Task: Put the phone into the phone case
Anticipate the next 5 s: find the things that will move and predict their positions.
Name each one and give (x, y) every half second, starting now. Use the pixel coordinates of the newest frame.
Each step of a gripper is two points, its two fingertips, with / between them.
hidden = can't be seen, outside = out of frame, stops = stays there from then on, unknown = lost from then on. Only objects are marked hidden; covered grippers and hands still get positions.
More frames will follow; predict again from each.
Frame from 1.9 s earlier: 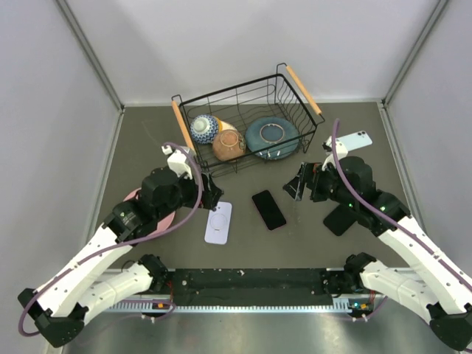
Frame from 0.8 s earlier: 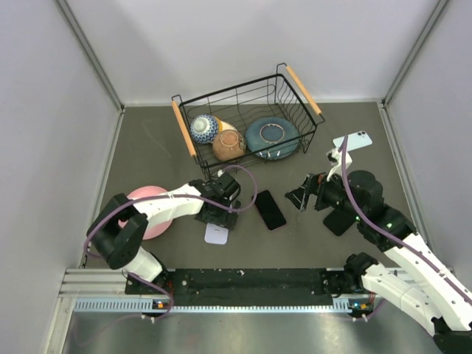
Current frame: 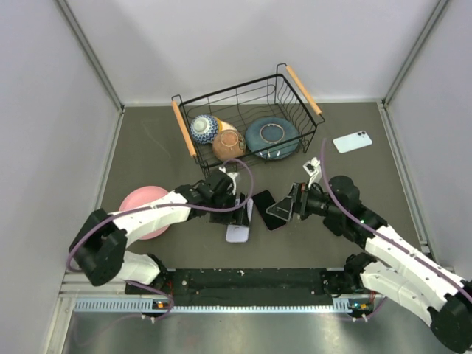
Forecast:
lavender phone case: (240, 220) (249, 217) (251, 217) (252, 219) (250, 226) (247, 234) stops
robot's left gripper: (229, 223)/(248, 224) (244, 219)/(256, 218) (246, 222)/(256, 221) (247, 224)/(257, 223) (227, 211)/(246, 211) (177, 199)/(201, 194) (176, 203)/(200, 198) (177, 202)/(201, 198) (175, 201)/(199, 198) (173, 200)/(197, 199) (170, 200)/(195, 198)
robot's right gripper: (268, 209)/(280, 205) (263, 210)/(267, 211) (259, 206)/(261, 207) (257, 206)/(258, 207) (253, 205)/(253, 205) (238, 226)/(239, 226) (243, 217)/(263, 212) (262, 207)/(284, 197) (260, 212)/(280, 201) stops

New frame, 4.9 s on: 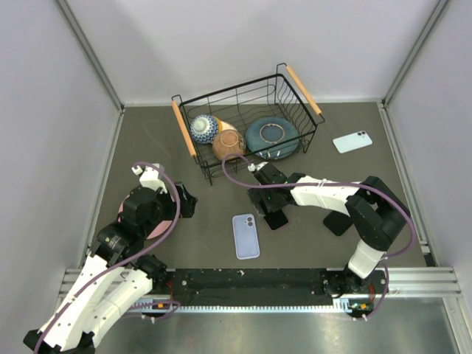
black-screened phone with purple edge: (270, 210) (271, 209) (271, 212) (262, 219) (253, 226) (245, 233) (249, 234) stops
robot's right gripper: (261, 213)/(280, 203) (263, 211)/(279, 204) (262, 211)/(279, 208) (240, 224)/(257, 223) (238, 228)/(254, 228) (236, 231)/(252, 230) (239, 233)/(259, 229) (240, 230)/(264, 225) (240, 232)/(263, 223) stops

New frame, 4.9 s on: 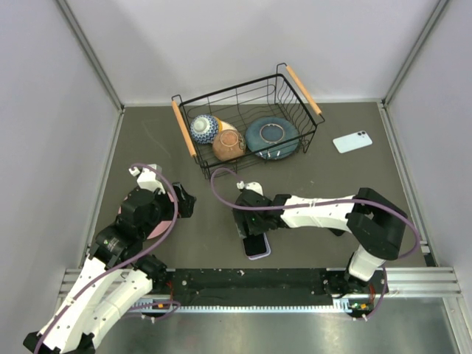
robot's left gripper: (169, 199)/(194, 198) (170, 200)/(194, 198) (170, 200)/(194, 198) (173, 202)/(196, 199) (196, 217)/(213, 213) (219, 213)/(232, 208) (233, 212)/(244, 209) (243, 216)/(246, 215) (244, 218)/(245, 218) (244, 220)/(245, 220) (245, 224)/(245, 224)
robot's right gripper: (242, 233)/(262, 227) (243, 235)/(264, 228) (242, 236)/(264, 228) (246, 236)/(264, 229) (252, 236)/(269, 230) (248, 230)/(264, 223) (246, 230)/(262, 223) (245, 230)/(261, 222) (253, 227)/(272, 217) (258, 236)/(269, 227) (255, 240)/(259, 235)

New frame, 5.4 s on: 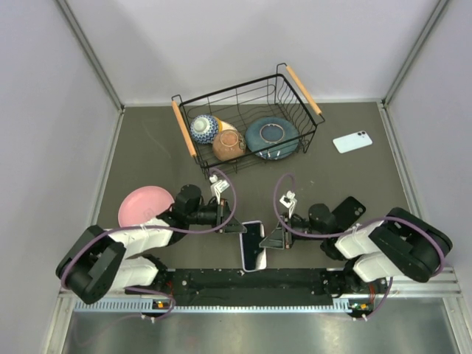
lavender phone case: (253, 246) (252, 233) (252, 231) (254, 231) (253, 233) (254, 233) (253, 234) stops
black-screened phone with purple edge: (254, 246) (252, 233) (252, 231) (254, 231) (253, 233) (254, 233) (253, 234) stops
robot's right gripper: (259, 243)/(260, 242) (259, 228)/(260, 227) (259, 227)/(260, 226) (258, 226)/(259, 224) (259, 227)/(260, 226) (260, 228)/(260, 227) (259, 227)/(259, 227) (259, 229)/(260, 228) (259, 230)/(259, 229) (259, 230)/(259, 229) (259, 225)/(260, 224)

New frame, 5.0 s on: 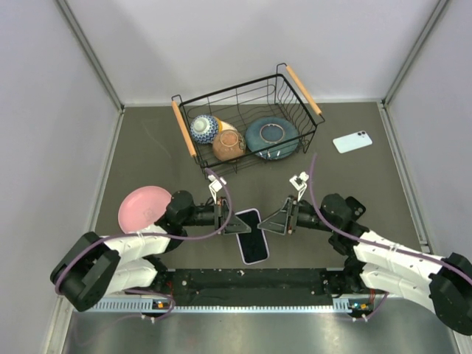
lavender phone case: (251, 237) (250, 240) (250, 233) (247, 223) (246, 216) (245, 216) (246, 221) (248, 229) (249, 225) (252, 213) (254, 209)
black-screened phone with purple edge: (251, 237) (250, 240) (250, 233) (247, 223) (246, 216) (245, 216) (246, 221) (248, 229) (249, 225) (252, 213) (254, 209)
robot's left gripper: (251, 228)/(251, 228) (250, 232)/(250, 232) (250, 226)/(251, 227) (244, 213)/(245, 213) (243, 208)/(244, 208) (241, 208)/(242, 208) (243, 210)/(244, 211) (247, 221)/(247, 221) (246, 218)/(249, 221) (242, 220)/(245, 222) (244, 222)/(244, 222)
robot's right gripper: (258, 224)/(260, 222) (252, 218)/(255, 216) (255, 212)/(255, 212) (256, 228)/(262, 221) (258, 231)/(259, 226) (258, 228)/(258, 228) (257, 226)/(260, 223) (253, 224)/(254, 222) (253, 219)/(253, 219) (260, 207)/(260, 207) (262, 206)/(262, 206)

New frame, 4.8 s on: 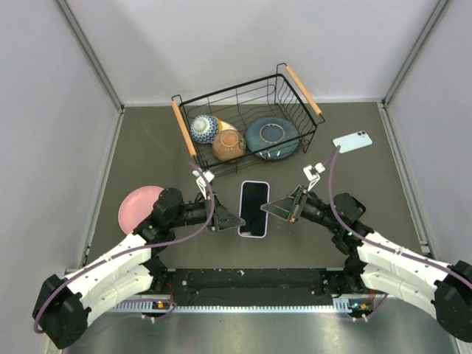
lavender phone case: (254, 209) (256, 208) (261, 220) (268, 230) stops
black-screened phone with purple edge: (254, 209) (256, 208) (261, 220) (268, 230) stops
robot's left gripper: (243, 220)/(245, 221) (245, 220)/(245, 220) (228, 213)/(244, 217) (207, 193)/(229, 201) (199, 190)/(221, 200) (196, 191)/(219, 201) (195, 190)/(217, 201) (187, 187)/(211, 197) stops
robot's right gripper: (262, 205)/(262, 205) (263, 205)/(263, 205) (269, 216)/(269, 216) (274, 225)/(274, 225) (279, 223)/(283, 223) (277, 219)/(279, 219) (285, 201)/(292, 204) (348, 133)/(366, 151) (356, 116)/(369, 134) (351, 136)/(362, 152) (351, 136)/(362, 152)

